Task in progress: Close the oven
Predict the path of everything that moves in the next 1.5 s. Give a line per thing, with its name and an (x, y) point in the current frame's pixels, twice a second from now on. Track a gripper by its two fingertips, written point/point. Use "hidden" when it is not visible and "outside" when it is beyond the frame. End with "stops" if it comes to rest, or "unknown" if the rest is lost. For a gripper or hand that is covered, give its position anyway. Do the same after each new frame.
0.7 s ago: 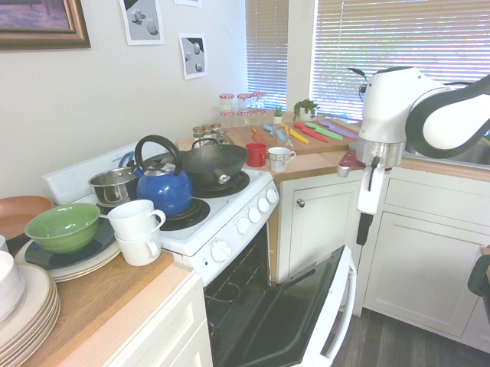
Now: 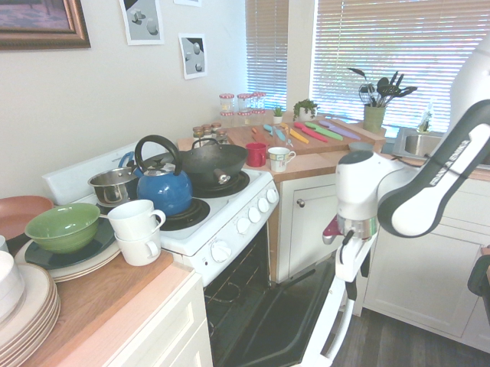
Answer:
gripper: (311, 331)/(287, 350) (317, 323)/(299, 340) (340, 347)/(324, 365) outside

